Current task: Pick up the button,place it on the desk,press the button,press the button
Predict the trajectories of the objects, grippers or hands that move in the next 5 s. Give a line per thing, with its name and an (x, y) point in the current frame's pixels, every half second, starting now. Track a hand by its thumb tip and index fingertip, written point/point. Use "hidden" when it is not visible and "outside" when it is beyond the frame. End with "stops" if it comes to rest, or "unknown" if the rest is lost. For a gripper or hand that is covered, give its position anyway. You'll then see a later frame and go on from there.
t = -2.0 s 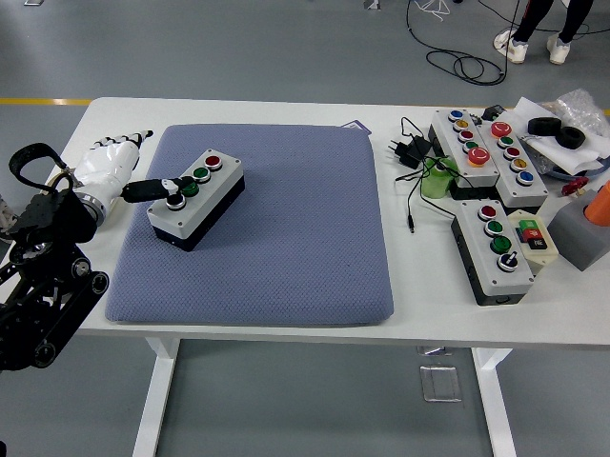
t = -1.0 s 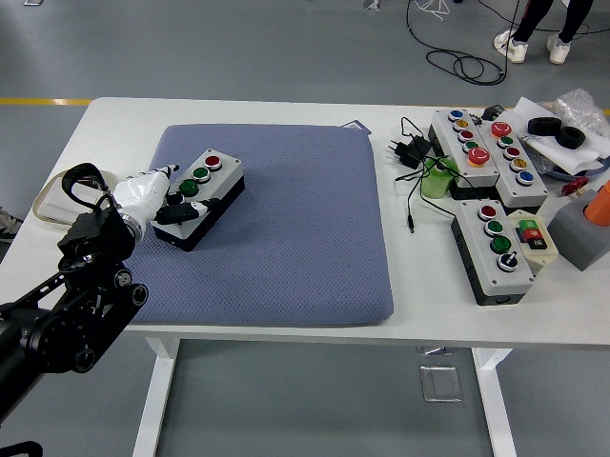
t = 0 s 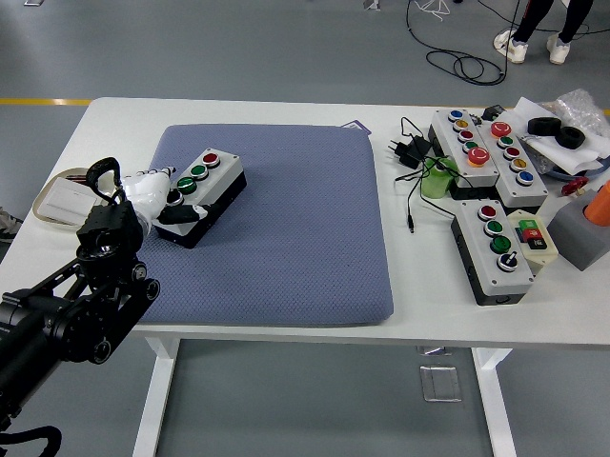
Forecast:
grey four-button control box: (196, 197) (195, 198) (199, 197) (199, 197) (197, 198) (197, 195) (207, 196) (216, 193) (241, 196) (269, 209) (273, 232)
white and black robot hand: (213, 207)/(175, 170) (212, 208)/(172, 174) (216, 208)/(178, 177) (215, 204)/(177, 178) (213, 207)/(174, 181) (213, 201)/(174, 176) (222, 202)/(187, 175) (229, 199)/(196, 170) (249, 207)/(224, 171) (267, 227)/(260, 179) (269, 248)/(270, 201)

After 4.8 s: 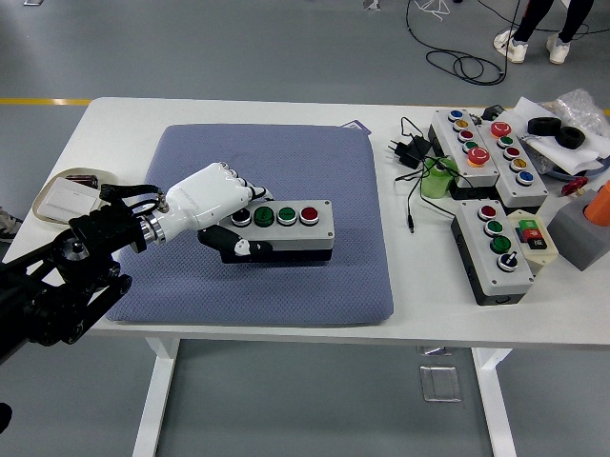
grey four-button control box: (275, 230) (270, 234) (267, 237) (265, 229) stops
white and black robot hand: (271, 248)/(273, 199) (267, 249)/(265, 204) (264, 250)/(261, 207) (262, 243)/(260, 197) (254, 248)/(268, 197) (249, 250)/(265, 200) (244, 253)/(266, 201) (244, 257)/(268, 198) (243, 249)/(269, 186) (266, 232)/(282, 156) (258, 219)/(287, 166)

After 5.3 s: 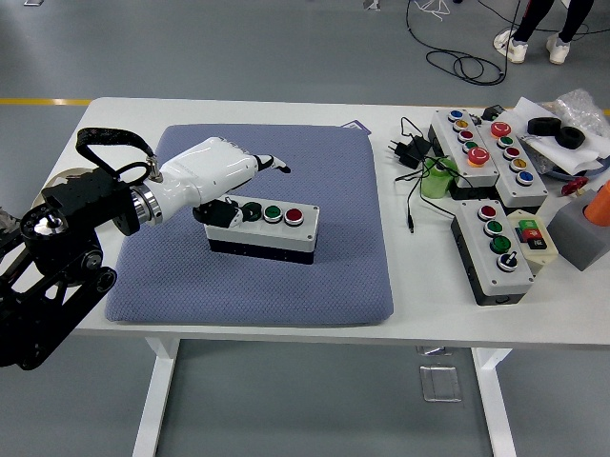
white and black robot hand: (254, 211)/(290, 171) (256, 225)/(284, 200) (258, 227)/(283, 207) (255, 229)/(276, 210) (252, 229)/(274, 209) (254, 218)/(284, 196) (272, 222)/(297, 204) (275, 234)/(296, 214) (274, 233)/(294, 214) (270, 205)/(292, 160) (232, 144)/(244, 103)

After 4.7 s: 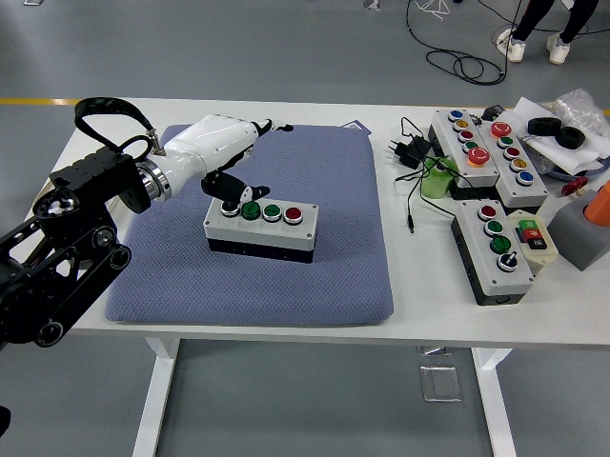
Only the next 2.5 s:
white and black robot hand: (269, 189)/(293, 128) (208, 114)/(212, 87) (145, 80)/(148, 81) (102, 96)/(124, 110) (96, 97)/(122, 111) (98, 96)/(127, 109)

